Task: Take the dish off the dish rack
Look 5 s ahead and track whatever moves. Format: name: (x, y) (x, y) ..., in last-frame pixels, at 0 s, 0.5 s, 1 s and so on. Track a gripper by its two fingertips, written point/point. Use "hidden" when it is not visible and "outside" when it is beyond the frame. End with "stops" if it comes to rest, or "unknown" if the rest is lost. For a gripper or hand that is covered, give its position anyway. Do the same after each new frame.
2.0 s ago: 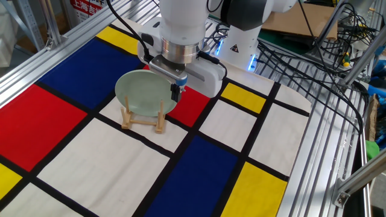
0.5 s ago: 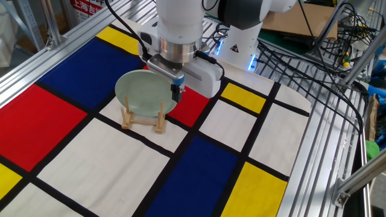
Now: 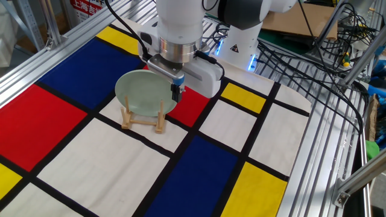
gripper: (177, 100)/(177, 100) (177, 100)/(177, 100) (175, 99)/(175, 99) (173, 100)/(173, 100) (170, 102)/(170, 102) (170, 104)/(170, 104) (169, 105)/(169, 105) (169, 106)/(169, 106) (169, 110)/(169, 110) (167, 112)/(167, 112) (165, 111)/(165, 111)

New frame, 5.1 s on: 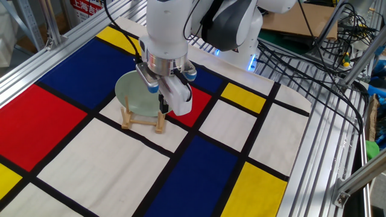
gripper: (165, 111)/(165, 111) (163, 110)/(163, 110) (163, 108)/(163, 108) (163, 108)/(163, 108) (162, 108)/(162, 108) (163, 108)/(163, 108) (160, 104)/(160, 104) (149, 90)/(149, 90) stops

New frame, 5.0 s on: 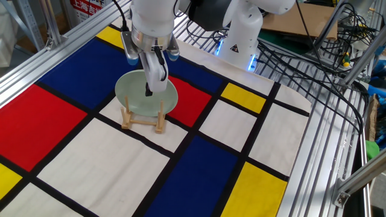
pale green plate: (147, 93) (147, 93) (147, 93) (147, 93) (147, 93) (147, 92) (149, 94) (152, 99) (151, 97) (150, 96) (149, 90)
wooden dish rack: (145, 109) (145, 109) (145, 109) (145, 109) (146, 109) (147, 109) (148, 111) (151, 114) (150, 117) stops
gripper: (149, 90)/(149, 90) (141, 68)/(147, 91) (138, 59)/(142, 82) (139, 59)/(143, 82) (139, 59)/(143, 82) (139, 59)/(143, 82) (141, 71)/(142, 72) (145, 74)/(145, 76) (146, 74)/(147, 76) (146, 71)/(146, 73) (145, 65)/(146, 67)

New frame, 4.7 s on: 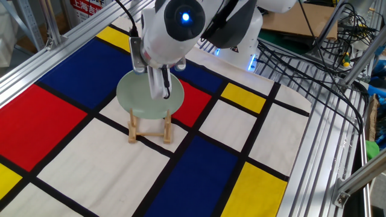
pale green plate: (150, 94) (149, 88) (148, 84) (154, 84) (165, 91) (176, 102) (188, 113) (193, 123) (196, 135) (200, 147) (201, 148)
gripper: (146, 67)/(146, 70) (144, 62)/(144, 64) (145, 52)/(145, 54) (148, 52)/(148, 53) (155, 54)/(155, 55) (162, 62)/(163, 63) (174, 78)/(174, 79) (182, 98)/(182, 99) (184, 114)/(184, 115) (188, 116)/(188, 117) (190, 116)/(190, 116)

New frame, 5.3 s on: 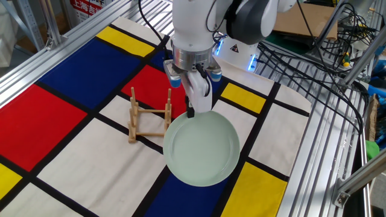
pale green plate: (201, 148) (201, 148) (201, 149) (201, 150) (201, 153) (201, 157) (201, 158) (202, 162) (201, 162) stops
gripper: (190, 115)/(191, 116) (191, 113)/(191, 114) (191, 114)/(191, 114) (193, 117)/(193, 118) (192, 123)/(193, 124) (193, 126)/(193, 127) (194, 127)/(194, 127) (195, 131)/(196, 132) (195, 134)/(196, 134) stops

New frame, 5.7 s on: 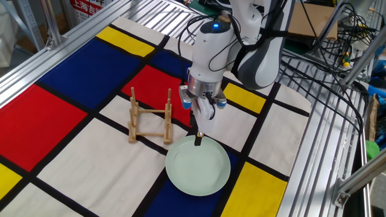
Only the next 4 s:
gripper: (195, 135)/(196, 136) (192, 127)/(198, 144) (192, 126)/(198, 144) (192, 126)/(198, 144) (192, 126)/(198, 144) (196, 121)/(196, 121) (194, 120)/(194, 120) (190, 116)/(190, 116) (187, 114)/(187, 114)

